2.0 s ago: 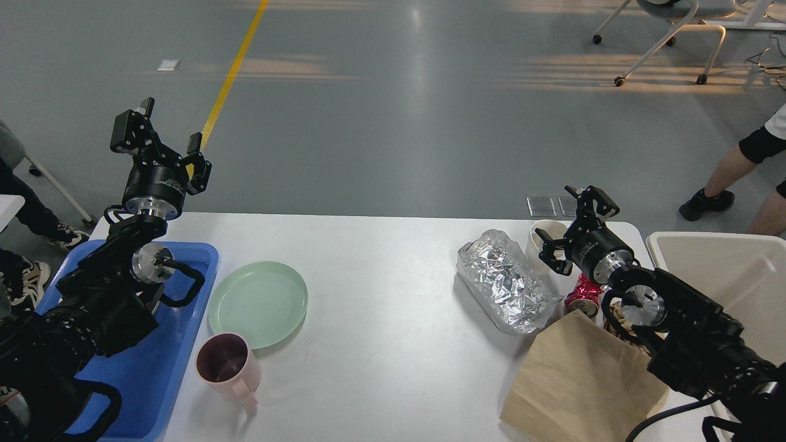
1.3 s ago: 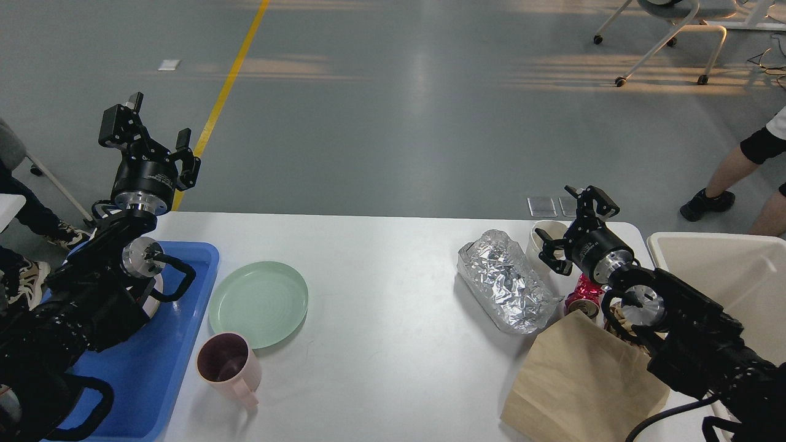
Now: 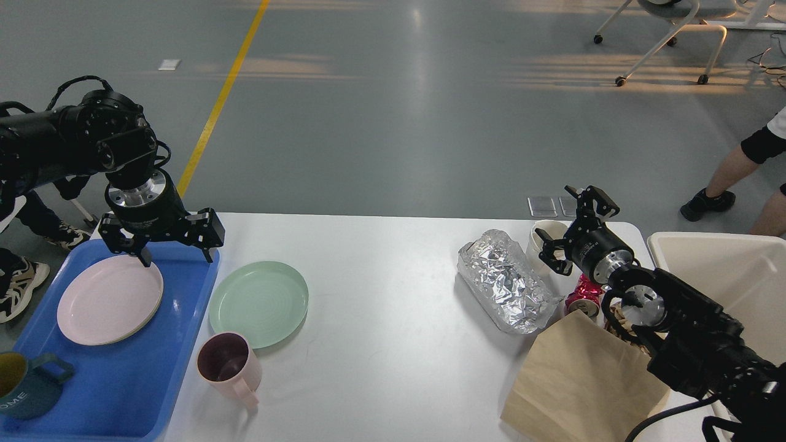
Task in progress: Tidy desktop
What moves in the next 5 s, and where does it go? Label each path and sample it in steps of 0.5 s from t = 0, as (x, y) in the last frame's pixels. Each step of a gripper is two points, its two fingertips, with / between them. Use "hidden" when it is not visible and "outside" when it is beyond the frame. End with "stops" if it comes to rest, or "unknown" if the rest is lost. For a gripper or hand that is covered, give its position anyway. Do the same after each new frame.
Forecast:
pink mug: (228, 367) (228, 367) (228, 367) (228, 367) (229, 367) (237, 358) (245, 328) (118, 355) (97, 381) (100, 379) (88, 380)
robot's left gripper: (197, 263)/(137, 264) (190, 320)/(126, 319) (213, 343)/(156, 345) (229, 353)/(176, 355) (205, 364)/(197, 364) (209, 354)/(209, 354) (223, 322)/(223, 322) (74, 364)/(74, 364) (59, 385)/(59, 385) (79, 368)/(44, 379) (113, 310)/(52, 324)

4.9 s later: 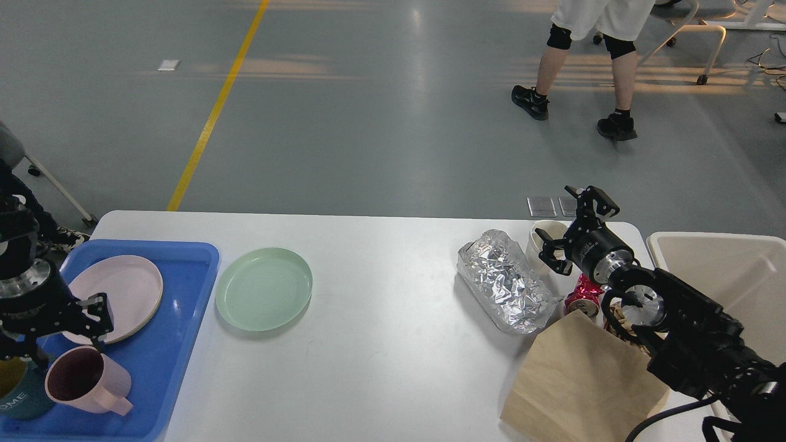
green plate: (263, 290) (263, 290) (263, 290) (263, 290) (263, 290) (263, 290) (280, 302) (303, 318) (255, 257) (152, 269) (85, 277)
robot's left gripper: (101, 342)/(39, 359) (214, 244)/(161, 250) (261, 284)/(218, 285) (258, 303)/(216, 313) (252, 305)/(211, 319) (256, 313)/(227, 326) (251, 351)/(251, 351) (252, 330)/(252, 330) (200, 253)/(200, 253) (64, 282)/(64, 282) (22, 303)/(22, 303)

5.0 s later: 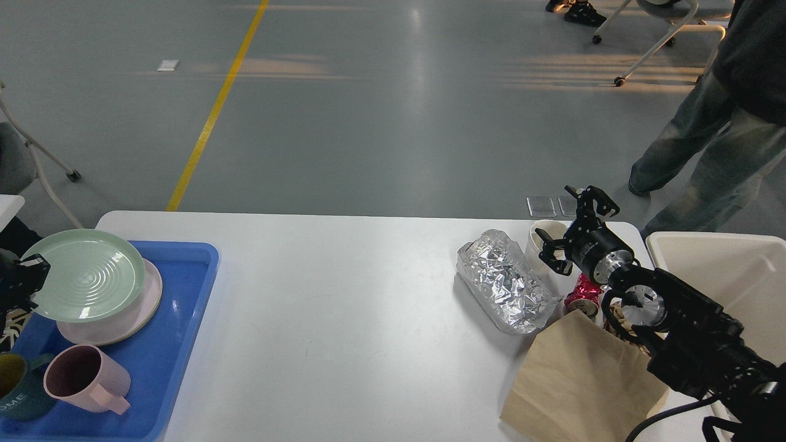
green plate: (83, 275) (98, 298) (108, 298) stops
robot's left gripper: (22, 303)/(22, 303) (51, 291)/(21, 312) (71, 264)/(32, 304) (144, 224)/(142, 270) (129, 139)/(173, 171) (116, 108)/(172, 127) (121, 110)/(178, 129) (146, 138)/(200, 156) (180, 169)/(229, 190) (186, 174)/(233, 195) (184, 176)/(230, 198)

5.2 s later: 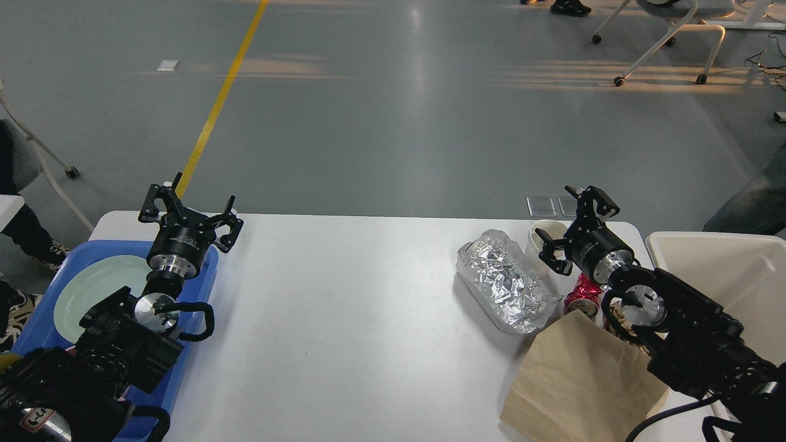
robot's right gripper: (565, 185)/(538, 224) (565, 185)/(538, 224) (565, 185)/(538, 224) (565, 185)/(538, 224) (570, 179)/(543, 218) (649, 154)/(613, 193) (650, 158)/(615, 196) (586, 169)/(594, 211) (588, 191)/(635, 199) (561, 220)/(611, 228) (575, 220)/(623, 222)

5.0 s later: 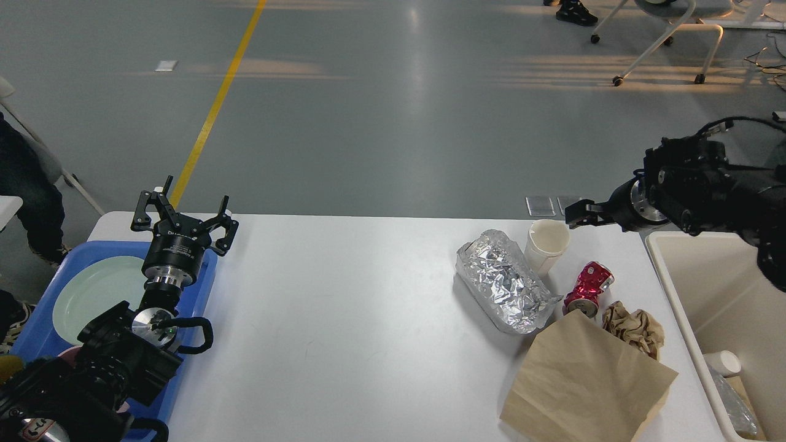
robot's right gripper: (573, 222)/(622, 224) (566, 249)/(586, 251) (572, 248)/(572, 248) (577, 230)/(577, 230) (687, 112)/(687, 112) outside (771, 312)/outside (714, 246)/(770, 264) (593, 197)/(648, 207) (498, 272)/(545, 269) (468, 298)/(512, 291)

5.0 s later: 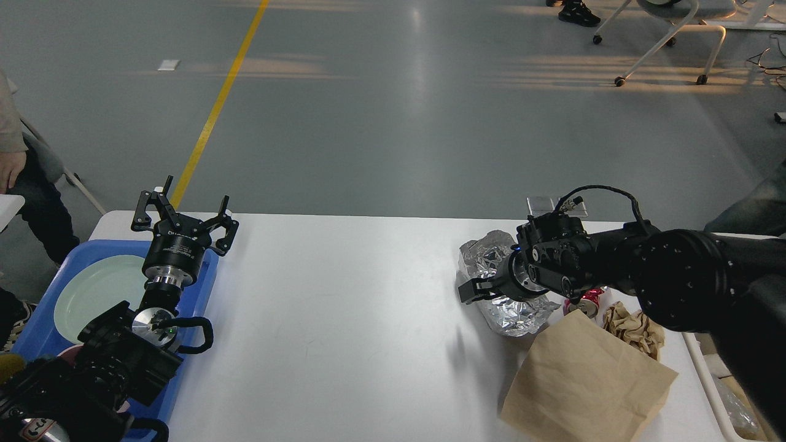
aluminium foil tray: (505, 285) (516, 283) (531, 281) (573, 216) (678, 138) (780, 266) (733, 373) (731, 375) hidden hidden hidden
robot's right gripper: (469, 298)/(512, 291) (490, 301)/(490, 301) (501, 294)/(501, 294) (533, 229)/(533, 229) (633, 133)/(633, 133) (748, 250)/outside (739, 305)/outside (734, 288)/outside (712, 332)/(785, 356) (643, 397)/(702, 431) (631, 414)/(667, 441)

